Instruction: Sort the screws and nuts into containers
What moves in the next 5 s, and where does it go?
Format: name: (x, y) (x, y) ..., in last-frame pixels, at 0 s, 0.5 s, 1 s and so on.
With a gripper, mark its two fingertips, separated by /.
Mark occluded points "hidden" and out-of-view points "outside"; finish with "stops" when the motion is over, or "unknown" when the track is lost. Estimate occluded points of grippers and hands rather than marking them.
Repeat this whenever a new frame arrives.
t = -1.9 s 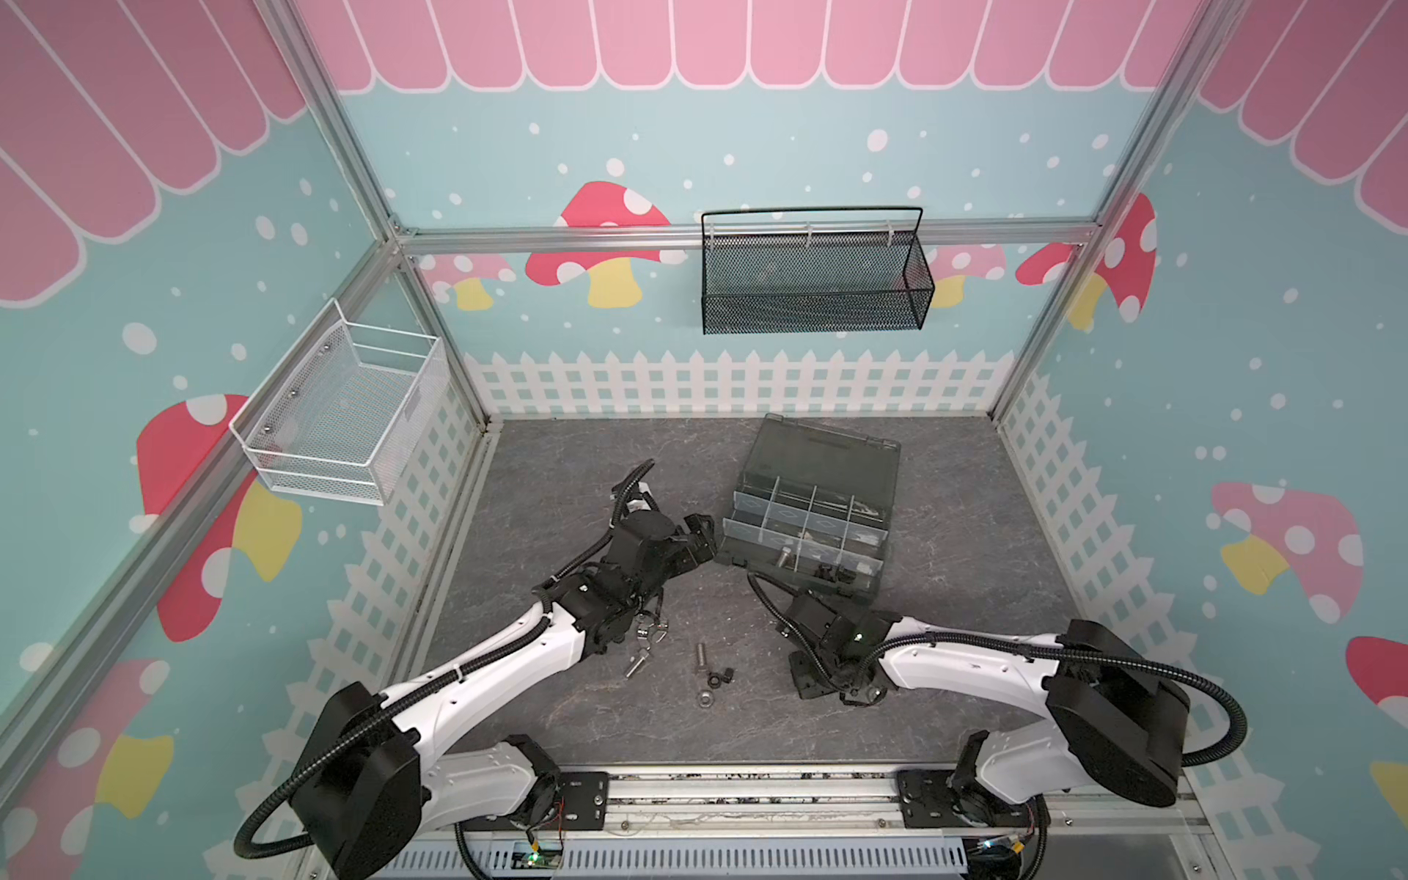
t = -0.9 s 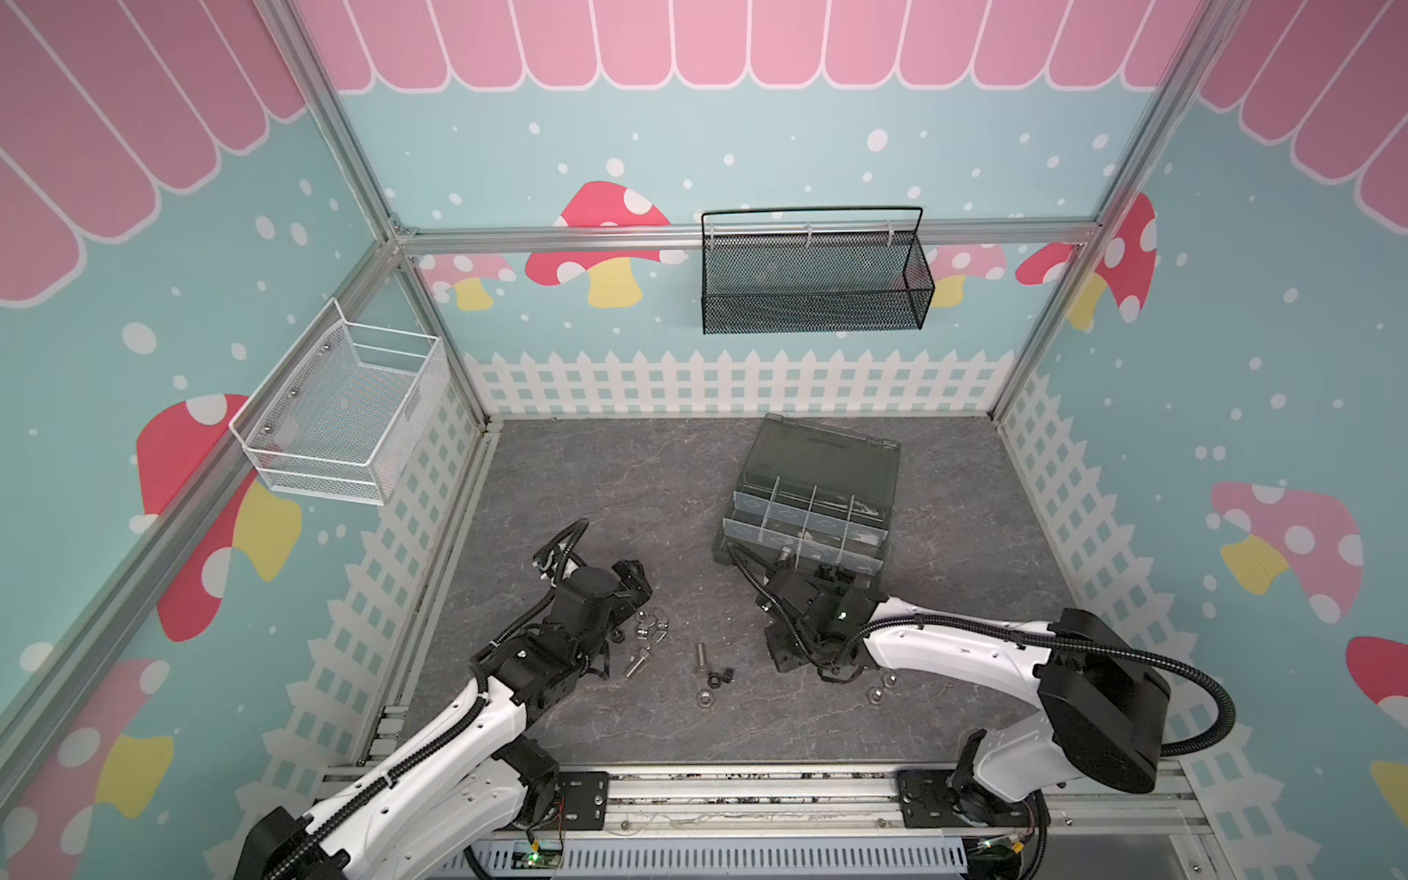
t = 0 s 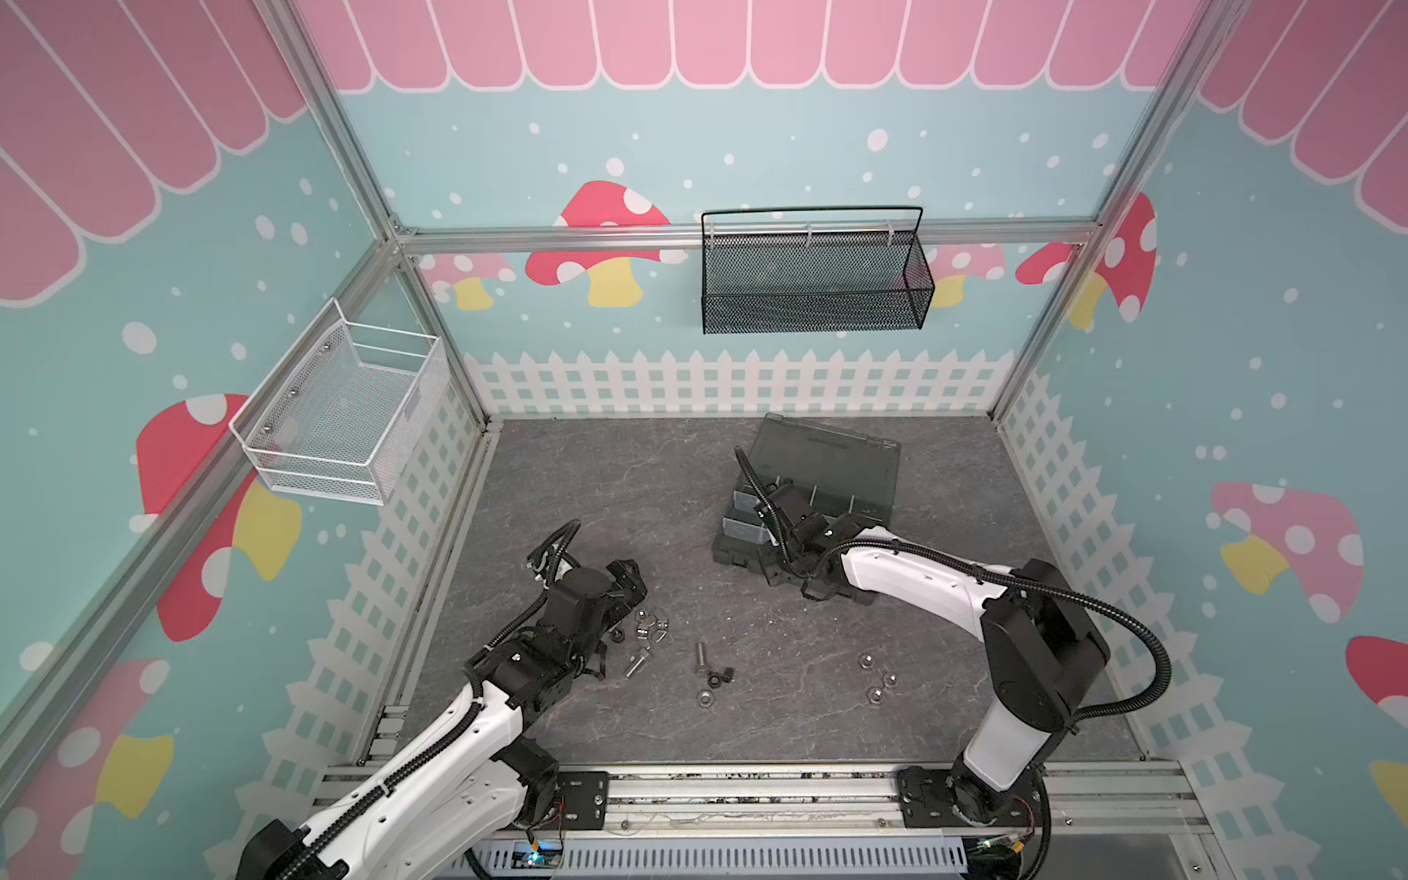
robot's left gripper: (592, 599)/(634, 565) (596, 600)/(638, 568) (597, 601)/(639, 568) (597, 611)/(640, 580) (597, 618)/(641, 587) (599, 622)/(644, 594) (620, 633)/(663, 614) (625, 650)/(666, 638) (618, 661)/(652, 652) stops
robot's right gripper: (774, 557)/(780, 554) (768, 551)/(774, 548) (758, 554)/(776, 545) (761, 544)/(786, 531) (780, 551)/(825, 534) (822, 546)/(880, 539) (857, 562)/(917, 564) (865, 562)/(926, 567) stops

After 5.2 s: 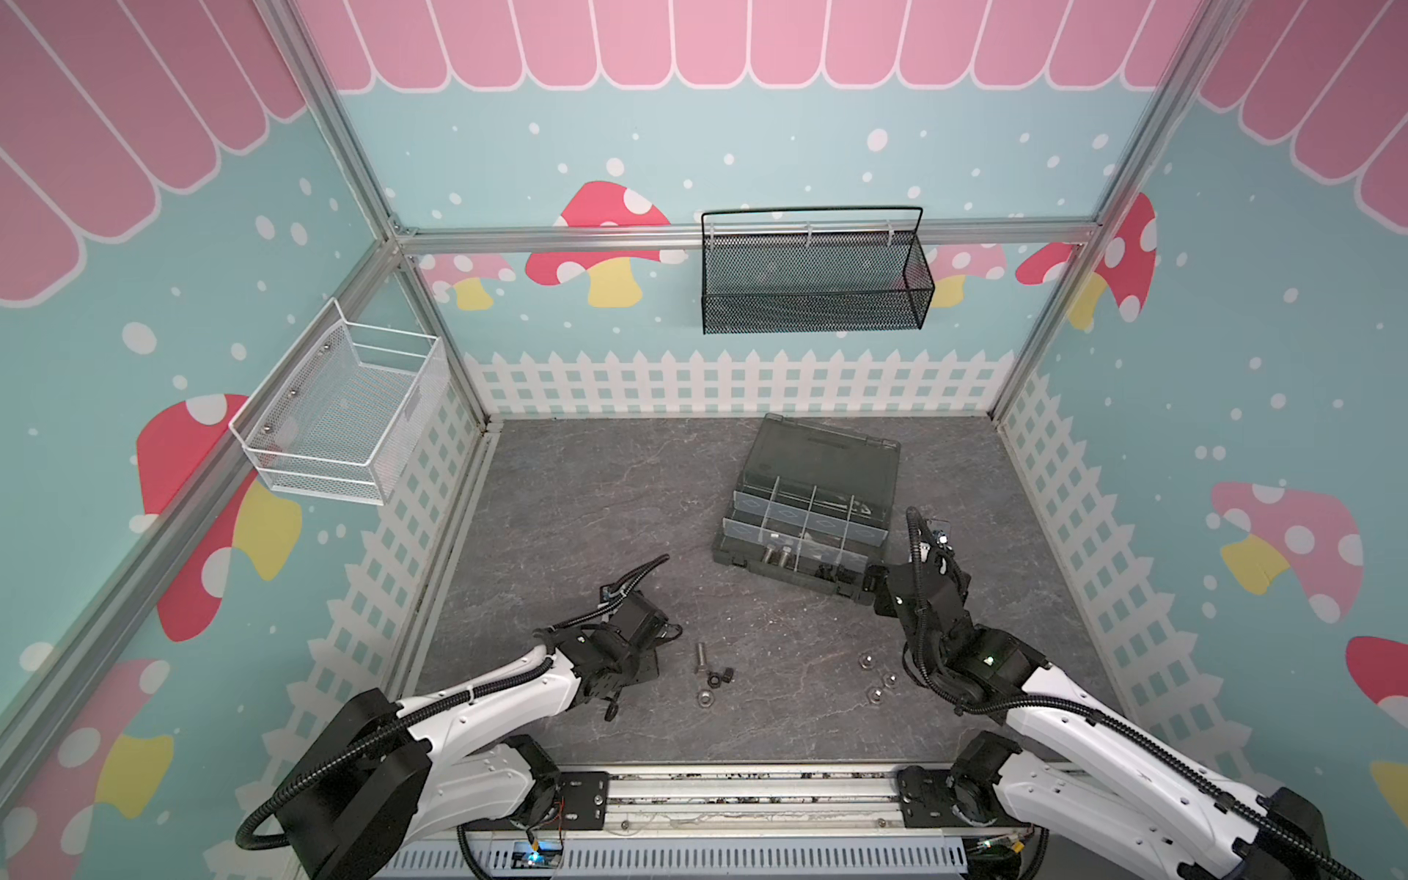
robot's left gripper: (632, 661)/(642, 658) (636, 655)/(642, 653) (643, 617)/(648, 615) (702, 549)/(707, 548) (740, 535)/(745, 534) (746, 541)/(750, 540) (749, 544)/(754, 543) (751, 542)/(756, 541) (744, 543)/(765, 538) (721, 535)/(755, 526) (665, 605)/(720, 594)

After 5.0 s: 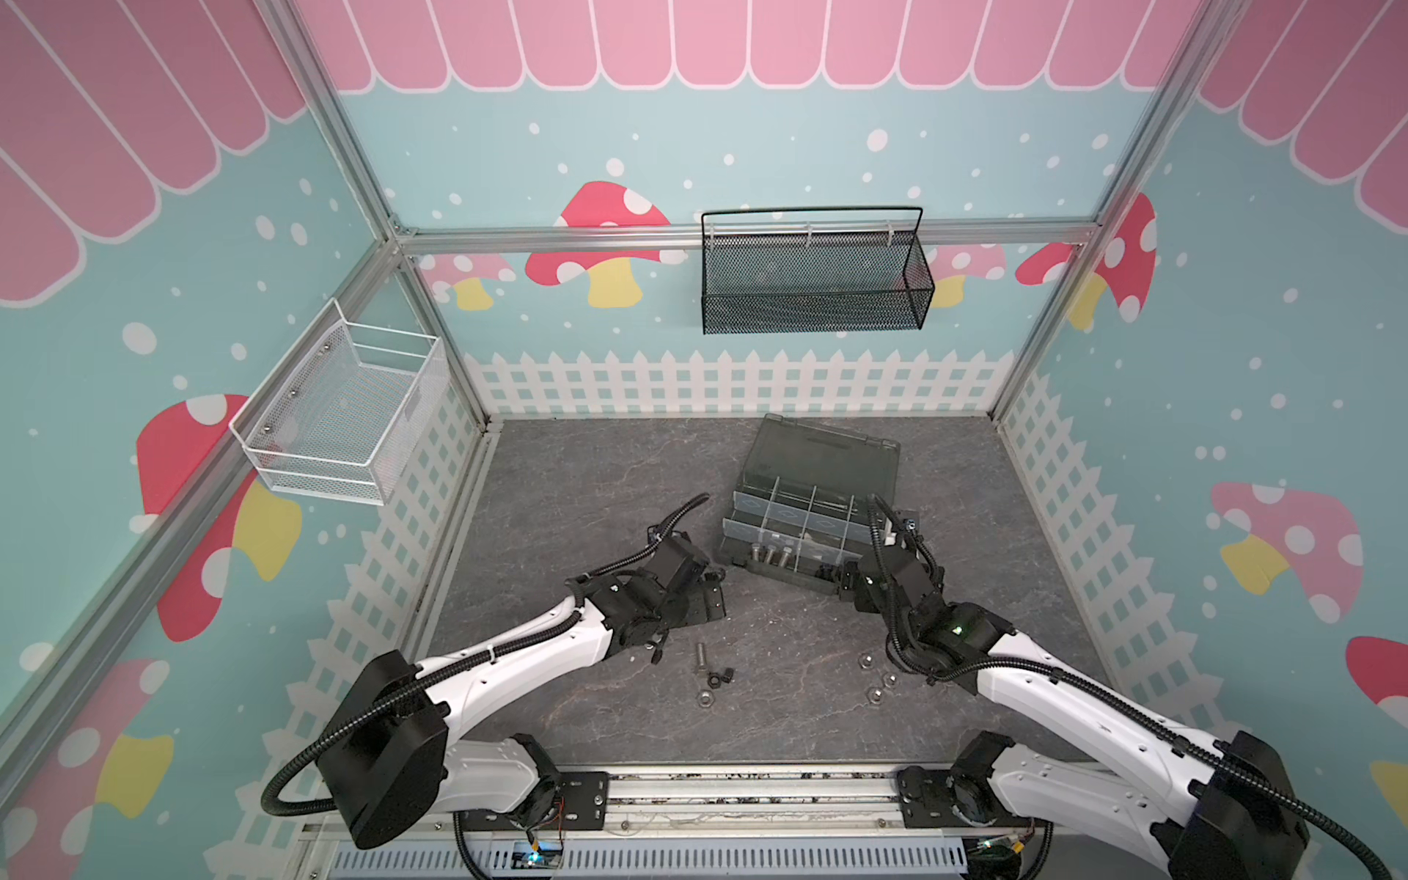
robot's left gripper: (666, 604)/(720, 594) (667, 654)/(714, 649) (675, 659)/(719, 657) (678, 665)/(713, 664) (681, 665)/(709, 665) (691, 663)/(704, 662) (700, 658)/(709, 658) (702, 651)/(708, 651) (702, 631)/(708, 631) (710, 594)/(716, 594) (730, 548)/(736, 548)

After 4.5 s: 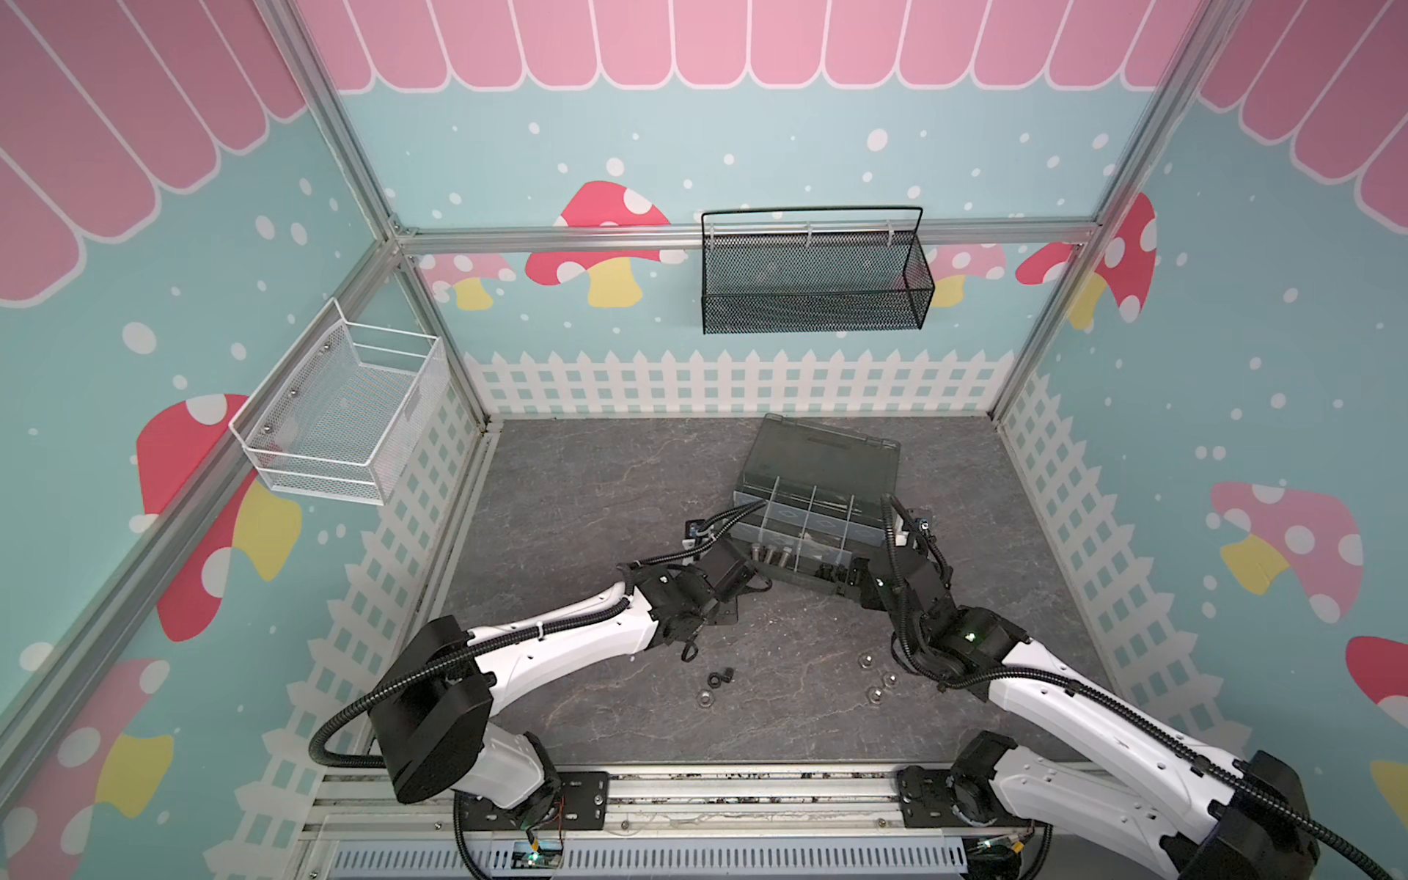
robot's left gripper: (710, 595)/(716, 594) (730, 548)/(736, 548) (739, 536)/(744, 535) (737, 538)/(752, 533) (725, 535)/(750, 526) (662, 555)/(713, 534) (608, 590)/(643, 569) (616, 598)/(639, 584) (619, 594)/(637, 583) (628, 588)/(641, 580) (632, 590)/(644, 582)
robot's right gripper: (856, 554)/(916, 562) (854, 555)/(913, 562) (853, 555)/(912, 562) (852, 556)/(911, 563) (847, 559)/(907, 564) (832, 567)/(891, 567) stops

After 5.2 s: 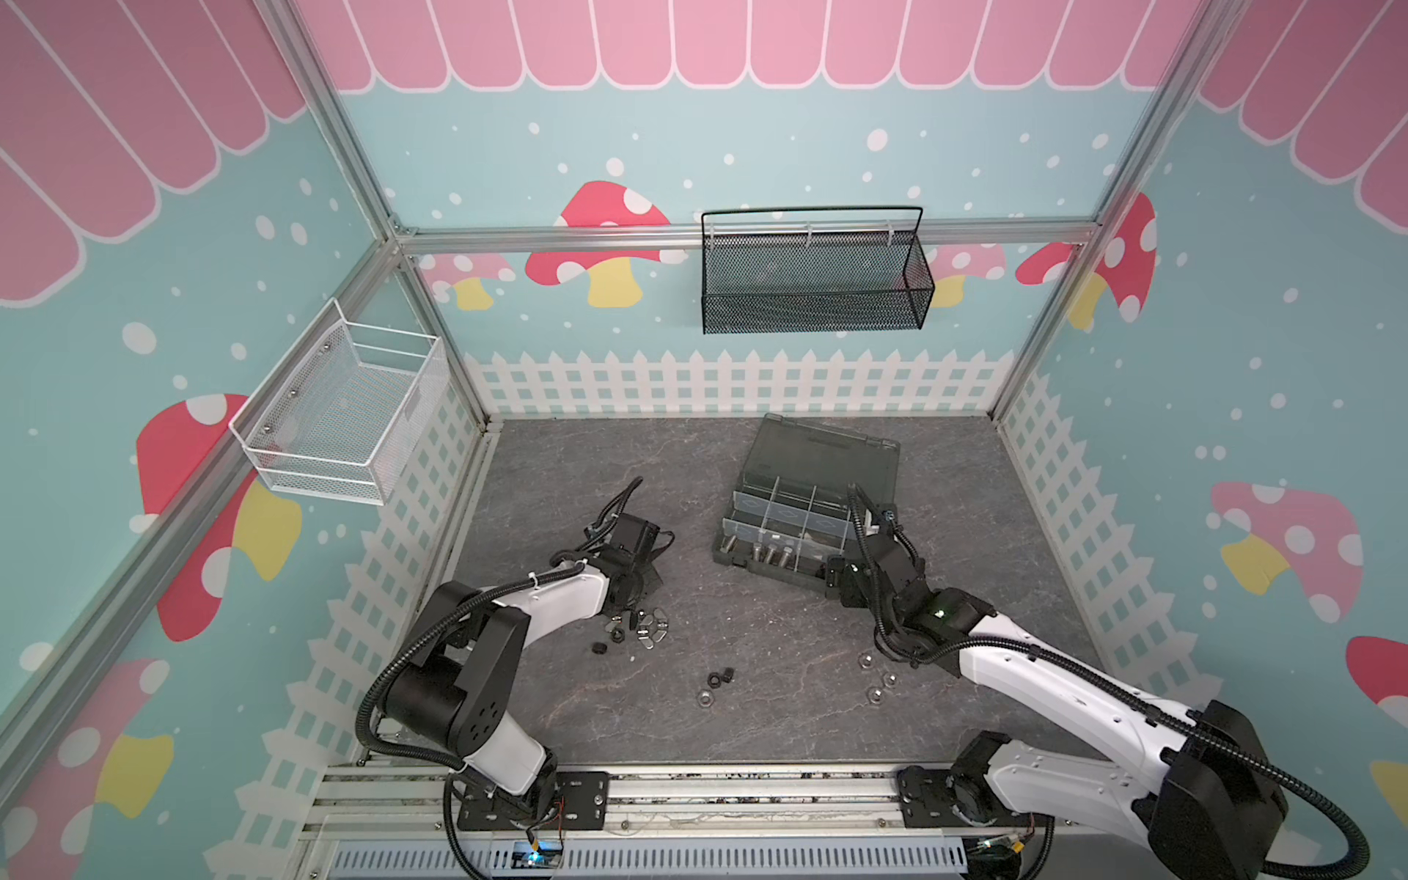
robot's left gripper: (634, 588)/(642, 584) (635, 588)/(641, 583) (634, 575)/(640, 571) (690, 510)/(696, 507) (747, 501)/(753, 498) (756, 502)/(762, 499) (758, 499)/(763, 496) (748, 509)/(765, 501) (734, 503)/(760, 495) (656, 598)/(699, 586) (654, 618)/(683, 612)

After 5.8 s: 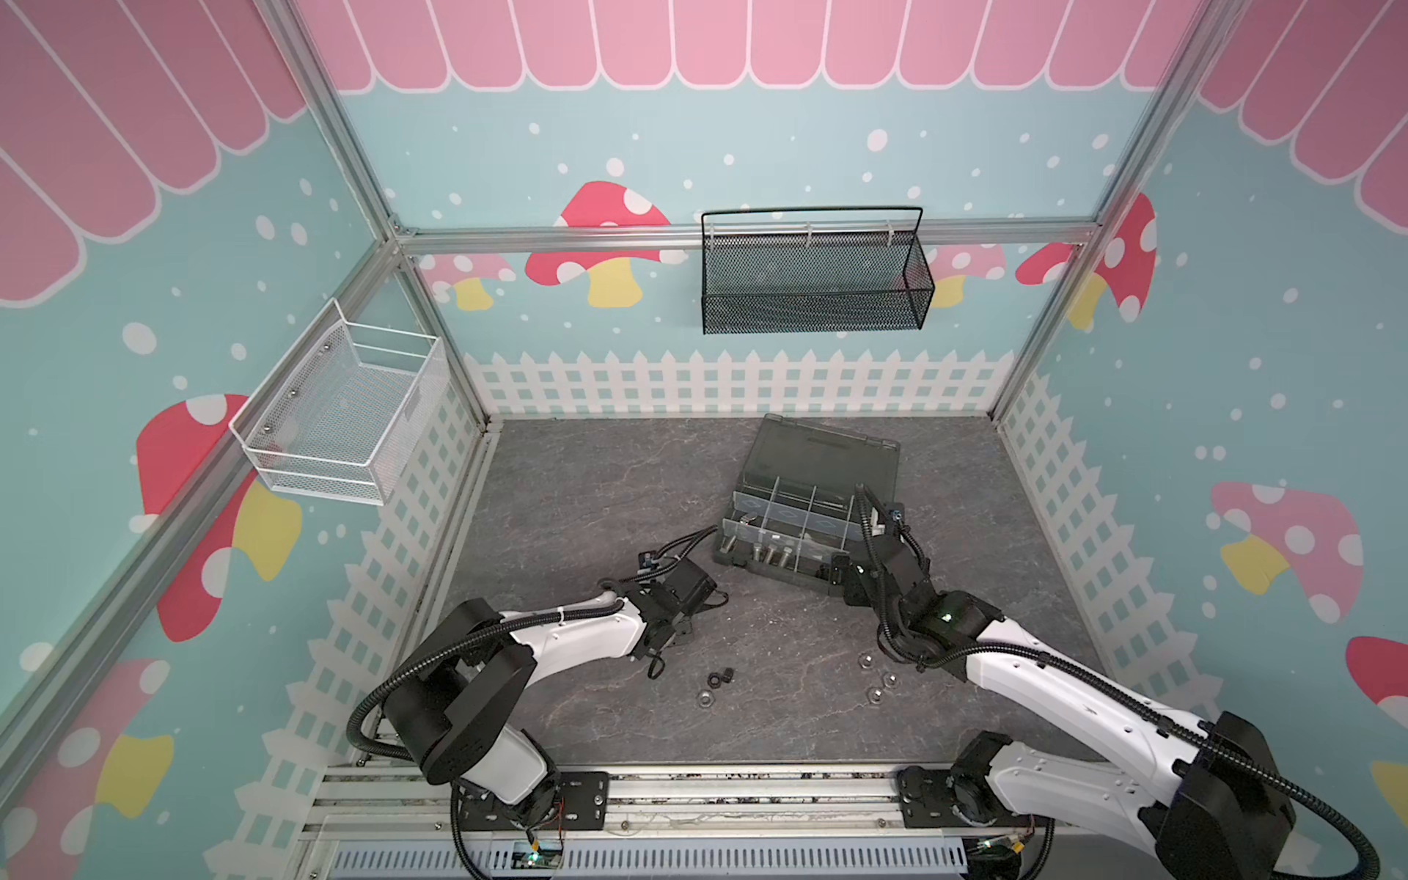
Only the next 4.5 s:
robot's left gripper: (652, 627)/(672, 624) (659, 619)/(668, 617) (660, 619)/(669, 617) (680, 586)/(689, 584) (720, 523)/(728, 521) (746, 496)/(754, 495) (755, 493)/(762, 491) (755, 499)/(763, 498) (744, 505)/(766, 500) (720, 506)/(761, 498)

